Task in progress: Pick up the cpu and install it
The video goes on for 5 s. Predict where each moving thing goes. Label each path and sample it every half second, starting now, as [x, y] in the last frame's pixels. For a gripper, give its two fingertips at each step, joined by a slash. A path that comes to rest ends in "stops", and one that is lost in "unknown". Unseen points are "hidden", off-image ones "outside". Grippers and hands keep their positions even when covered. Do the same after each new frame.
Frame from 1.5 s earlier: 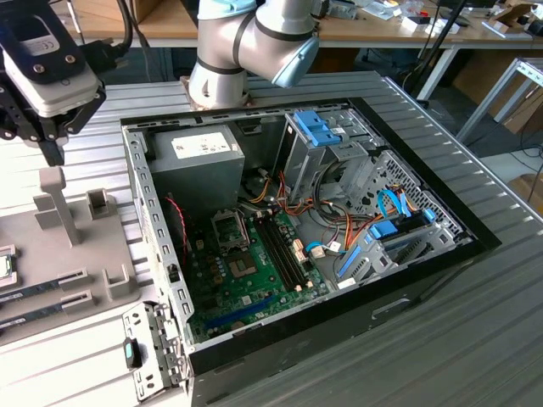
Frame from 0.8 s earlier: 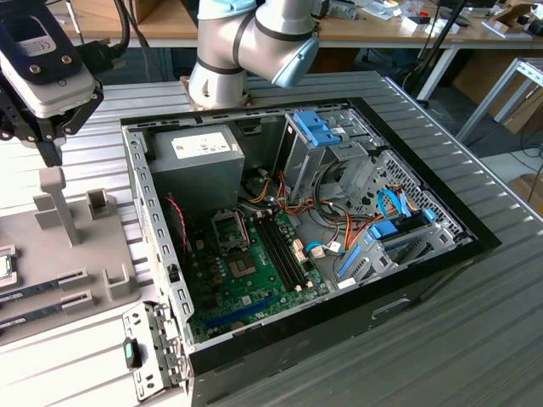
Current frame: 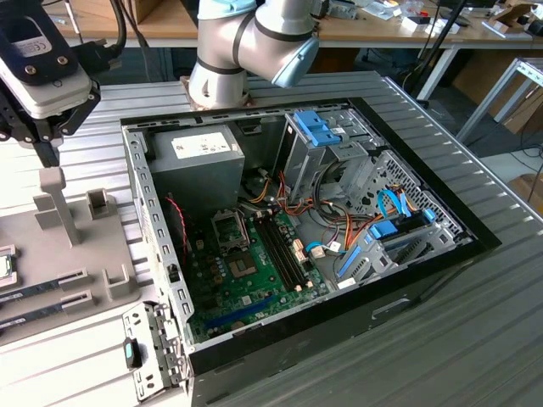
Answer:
gripper: [51, 160]/[50, 160] [49, 160]/[49, 160] [48, 160]/[47, 160] [47, 161]/[46, 161] [46, 161]/[45, 161] [45, 161]/[44, 161] [43, 162]/[43, 162] [42, 162]/[41, 162] stops

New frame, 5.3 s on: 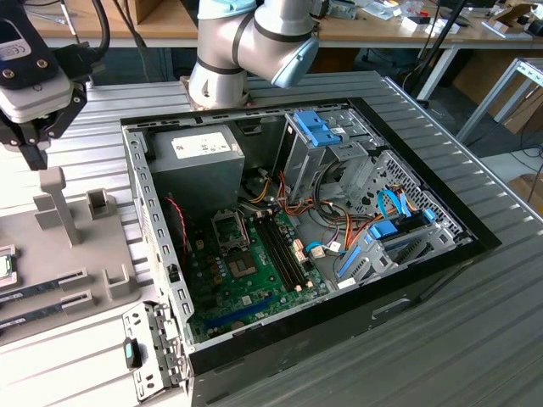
gripper: [38, 163]/[38, 163] [37, 163]/[37, 163] [36, 163]/[36, 164] [34, 164]/[33, 164] [30, 165]/[30, 165] [29, 165]/[28, 165] [27, 166]/[27, 166] [26, 166]/[26, 166] [25, 166]/[24, 166] stops

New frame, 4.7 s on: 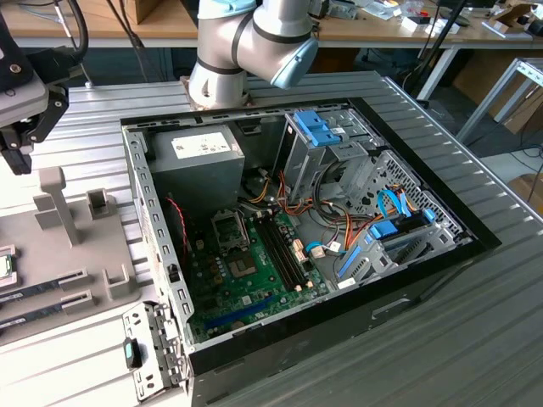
gripper: [22, 167]/[22, 167] [21, 167]/[20, 168] [20, 168]/[19, 168] [19, 168]/[19, 168] [18, 168]/[18, 168] [17, 169]/[16, 169] [16, 169]/[15, 169] [15, 170]/[14, 170] stops

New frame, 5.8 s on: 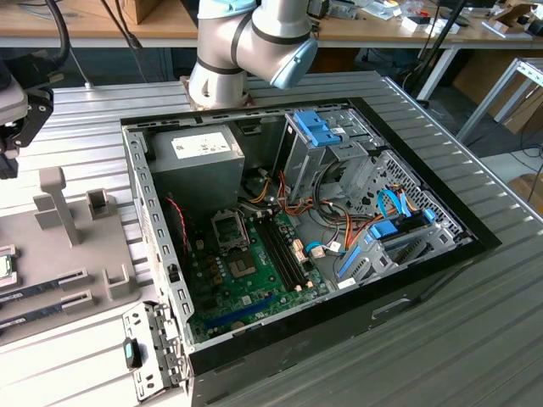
gripper: [9, 171]/[8, 171] [7, 172]/[7, 172] [5, 172]/[5, 172] [3, 173]/[3, 173] [2, 173]/[1, 173] [0, 174]/outside outside outside outside outside outside

